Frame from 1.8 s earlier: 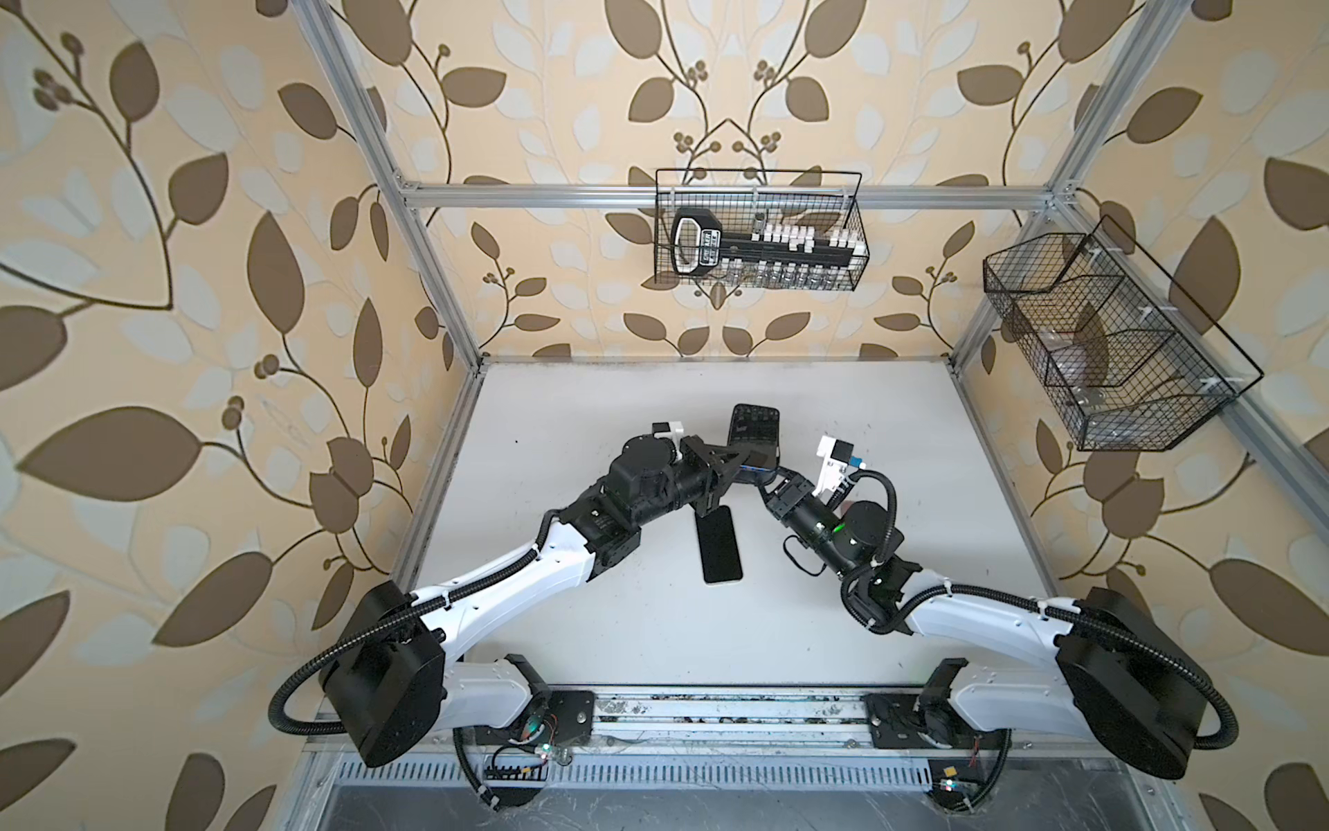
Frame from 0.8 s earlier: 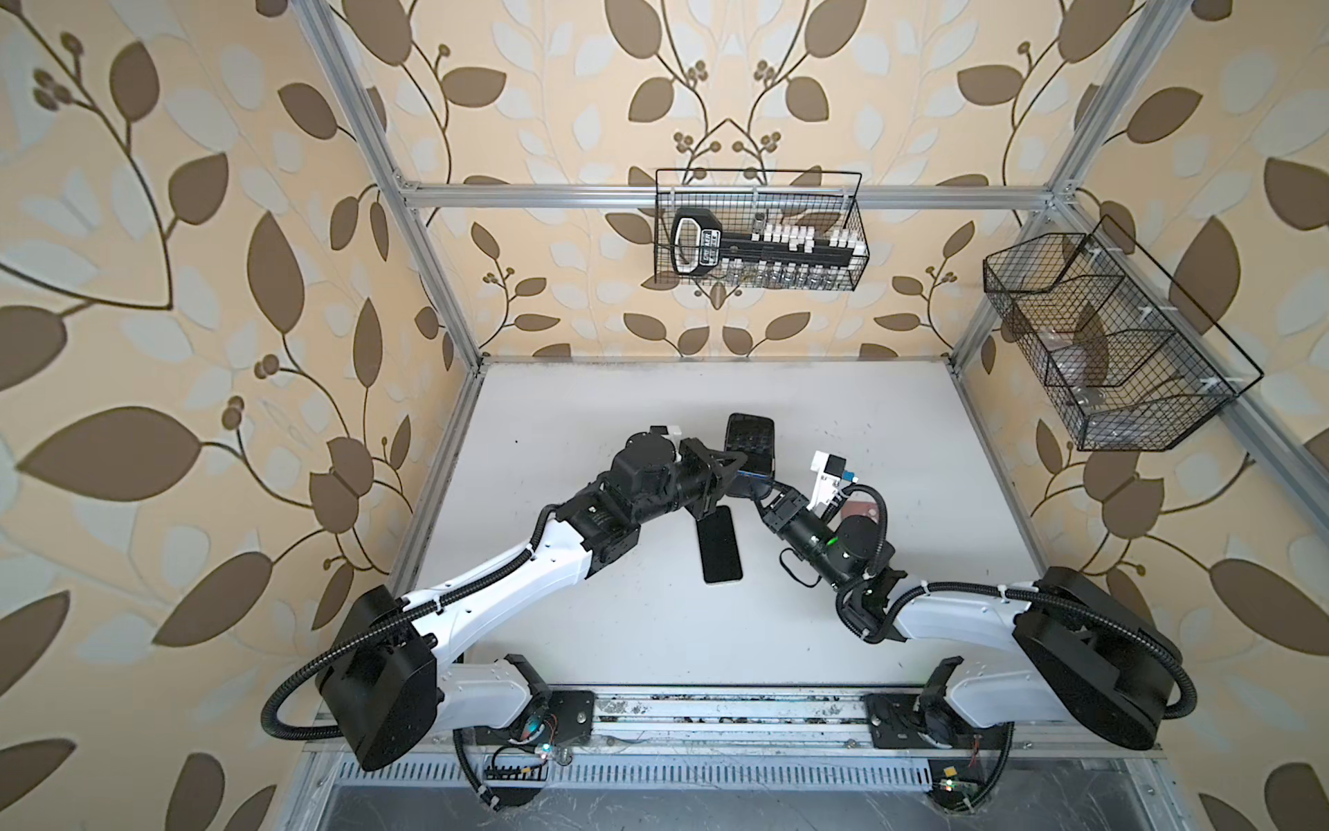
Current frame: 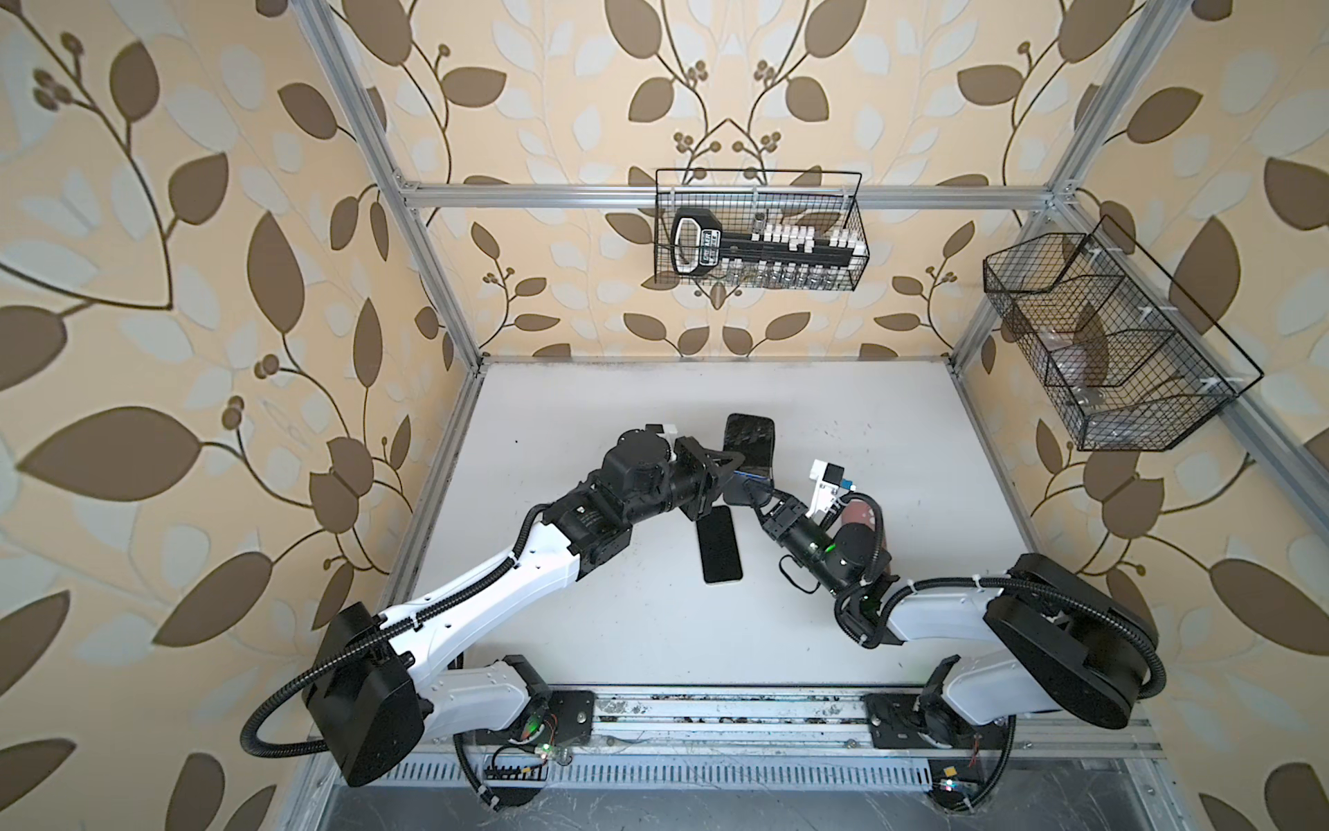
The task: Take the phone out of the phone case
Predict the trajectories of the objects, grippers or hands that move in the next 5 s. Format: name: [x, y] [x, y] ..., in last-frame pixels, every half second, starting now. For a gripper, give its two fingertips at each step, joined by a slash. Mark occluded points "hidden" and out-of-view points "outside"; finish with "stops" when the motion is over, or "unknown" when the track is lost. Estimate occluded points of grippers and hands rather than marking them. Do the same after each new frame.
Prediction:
black smartphone: [748, 447] [752, 447] [729, 424] [718, 426] [689, 426] [666, 433] [657, 453] [652, 471] [643, 481] [639, 497] [637, 519]
black phone case: [748, 461] [752, 461] [758, 472] [758, 474] [780, 484] [792, 504] [798, 533] [807, 547] stops
robot's left gripper: [738, 459]/[739, 454] [739, 459]/[740, 454] [722, 444]/[723, 439] [712, 447]/[713, 443] [676, 438]/[676, 434] [658, 452]/[659, 448] [650, 473]/[651, 470] [643, 492]/[644, 489] [634, 498]/[635, 495] [632, 515]/[633, 512] [629, 538]/[631, 535]
robot's right gripper: [747, 484]/[747, 484] [752, 485]/[752, 485] [757, 491]/[758, 491] [758, 495]/[759, 496] [781, 493]/[781, 493] [794, 529]/[794, 530] [804, 561]/[804, 561] [805, 567]/[814, 575] [807, 554]/[830, 575] [809, 538]/[845, 563] [801, 534]/[837, 557]

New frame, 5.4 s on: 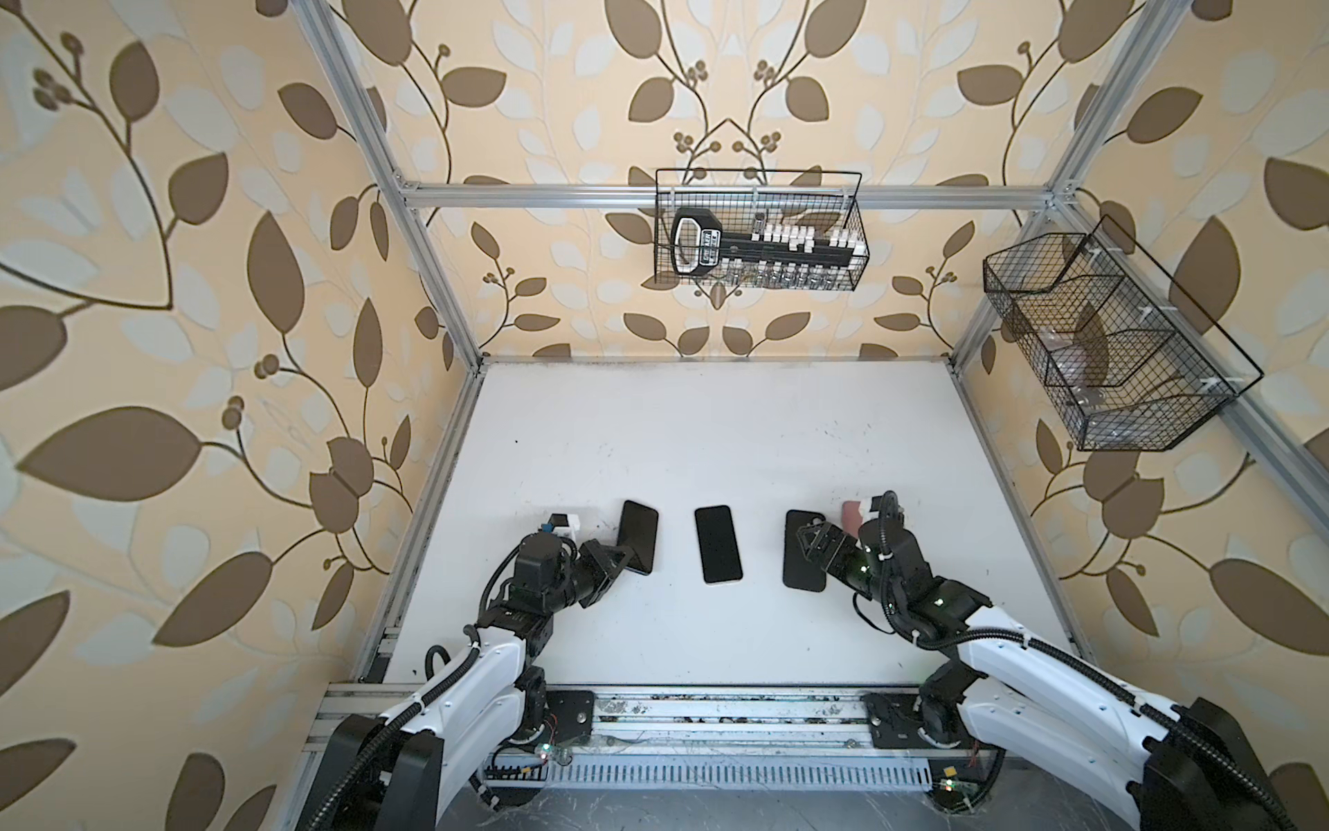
robot's left gripper: [628, 554]/[630, 551] [631, 556]/[633, 553] [632, 557]/[635, 553] [629, 563]/[636, 554] [626, 574]/[638, 561] [624, 573]/[641, 555] [619, 576]/[640, 556] [621, 577]/[648, 558] [626, 580]/[658, 562] [618, 583]/[654, 563] [609, 589]/[650, 567]

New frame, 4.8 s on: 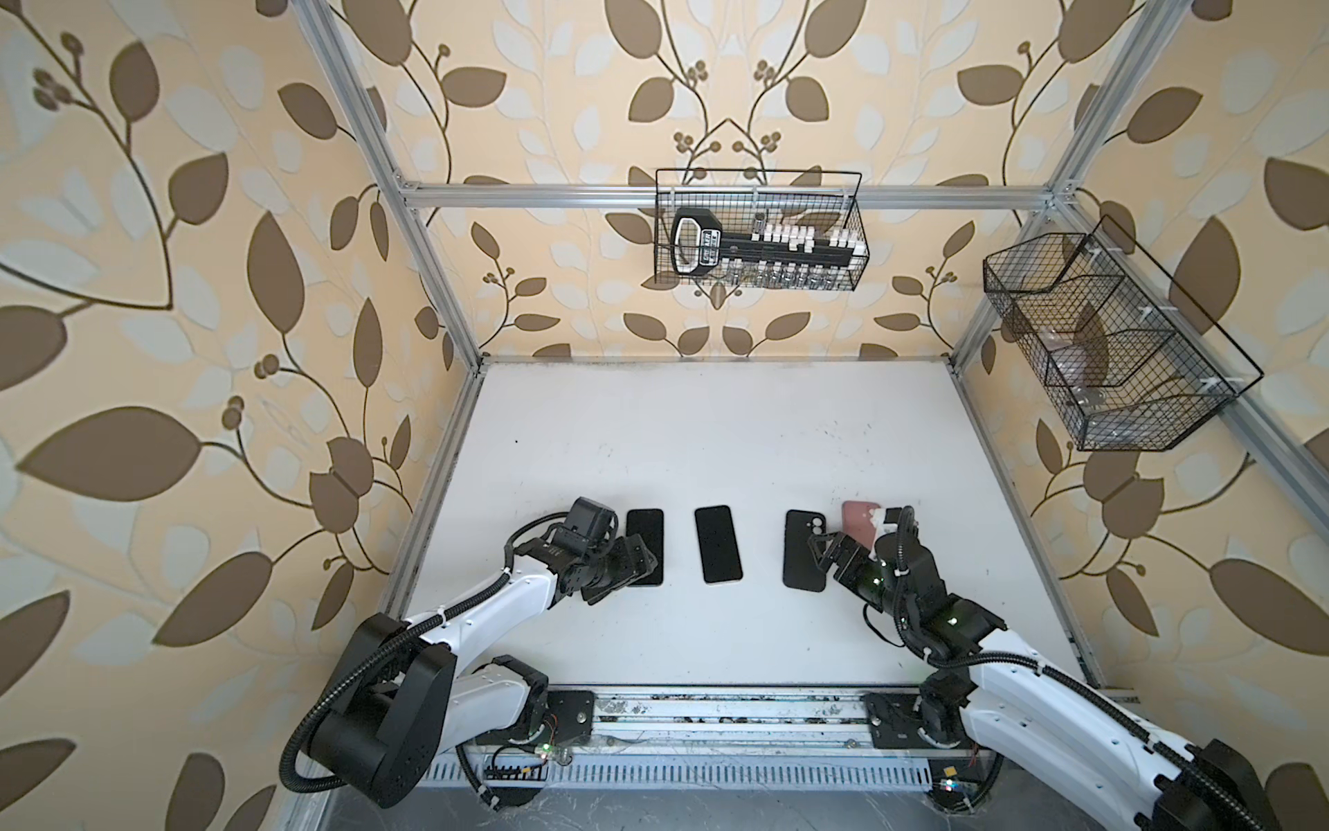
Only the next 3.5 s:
robot's left gripper: [617, 585]/[653, 564] [603, 578]/[651, 557] [588, 520]/[636, 500] [578, 463]/[626, 446] [533, 452]/[587, 437] [487, 492]/[540, 475] [506, 493]/[558, 481] [516, 494]/[566, 484]
robot's right gripper: [812, 540]/[845, 563] [814, 540]/[848, 561] [798, 516]/[832, 525] [808, 483]/[844, 489] [855, 445]/[903, 455] [888, 445]/[941, 458] [882, 477]/[936, 484] [866, 491]/[917, 493]

